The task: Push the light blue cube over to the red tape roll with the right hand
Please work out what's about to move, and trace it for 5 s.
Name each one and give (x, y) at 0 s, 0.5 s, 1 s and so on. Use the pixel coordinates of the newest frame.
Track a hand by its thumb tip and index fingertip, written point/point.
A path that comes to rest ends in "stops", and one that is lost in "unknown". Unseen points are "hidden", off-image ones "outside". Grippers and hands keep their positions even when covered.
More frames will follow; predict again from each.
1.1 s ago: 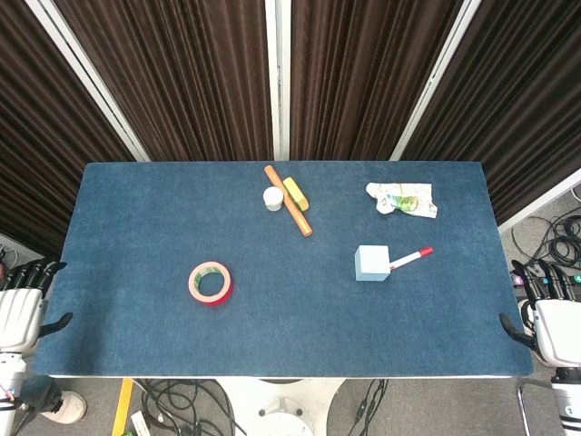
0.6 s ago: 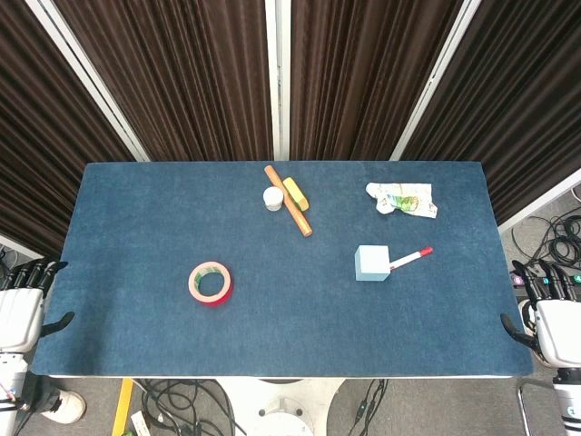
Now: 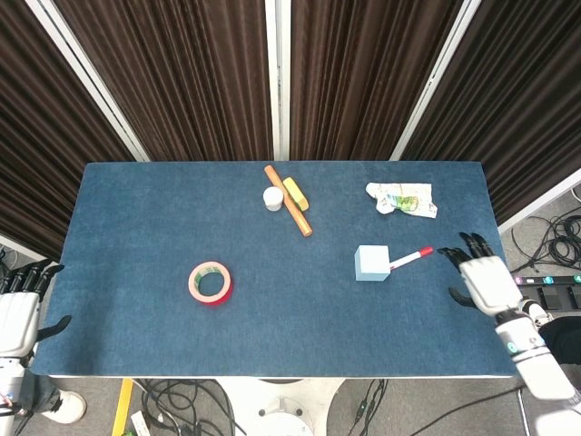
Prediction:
light blue cube: (372, 263) (372, 263) (372, 263) (372, 263) (372, 263) (371, 263) (359, 265) (325, 273) (291, 281) (256, 288) (244, 291)
white marker with red cap: (410, 258) (410, 258) (410, 258) (410, 258) (410, 258) (416, 256) (398, 256) (363, 262) (330, 270) (296, 277) (299, 274)
left robot hand: (71, 317)/(64, 266) (66, 320)/(58, 270) (65, 322)/(57, 272) (65, 322)/(57, 272) (66, 322)/(59, 272) (69, 319)/(62, 270) (67, 319)/(60, 270) (65, 321)/(57, 271) stops
right robot hand: (449, 289)/(438, 250) (423, 272)/(409, 242) (416, 267)/(405, 243) (413, 263)/(404, 243) (414, 261)/(406, 242) (423, 261)/(417, 241) (404, 260)/(397, 240) (369, 266)/(360, 246) (337, 273)/(328, 254) (304, 280)/(295, 260) (307, 276)/(297, 256)

